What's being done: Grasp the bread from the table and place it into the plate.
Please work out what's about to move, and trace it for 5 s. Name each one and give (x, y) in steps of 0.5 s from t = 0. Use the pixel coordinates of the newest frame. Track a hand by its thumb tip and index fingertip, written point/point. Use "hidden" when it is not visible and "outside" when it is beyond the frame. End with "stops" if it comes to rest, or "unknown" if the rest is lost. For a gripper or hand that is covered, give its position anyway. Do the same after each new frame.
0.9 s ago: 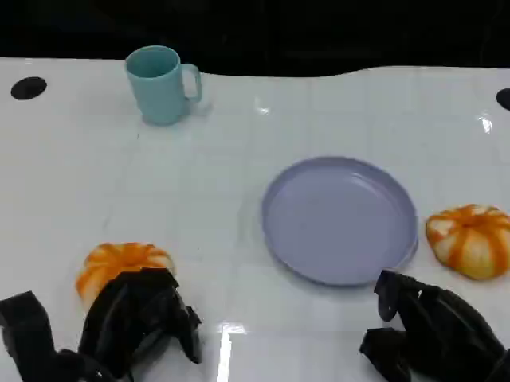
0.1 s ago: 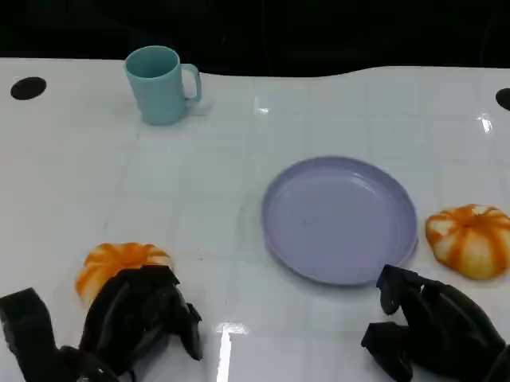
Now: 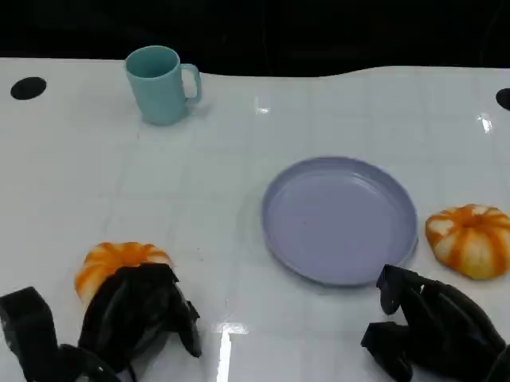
orange striped bread roll: (124, 279) (120, 274) (120, 271) (120, 269) (119, 268) (119, 263) (115, 260) (114, 260) (141, 250) (197, 224) (252, 202)
left black robot hand: (198, 354)/(198, 318) (189, 340)/(199, 295) (175, 316)/(194, 253) (151, 304)/(169, 249) (127, 293)/(143, 245) (116, 282)/(131, 242) (125, 267)/(130, 242) (132, 256)/(127, 243) (148, 246)/(148, 234) (195, 220)/(200, 207) (254, 197)/(253, 185)

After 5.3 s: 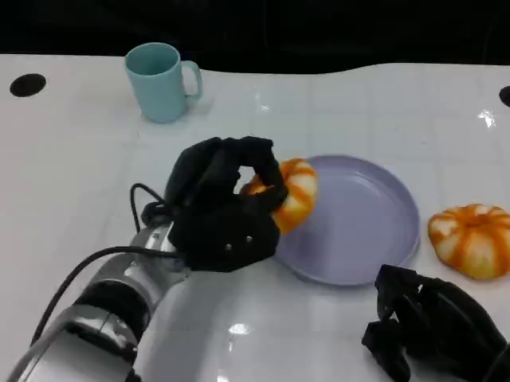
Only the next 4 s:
orange striped bread roll: (277, 198) (323, 198) (328, 225) (332, 227) stops
left black robot hand: (284, 192)/(277, 182) (336, 195)/(324, 183) (319, 224)/(335, 189) (319, 233)/(336, 163) (308, 237)/(322, 140) (280, 261)/(281, 189) (253, 286)/(239, 237) (228, 328)/(218, 293) (219, 349)/(215, 317)

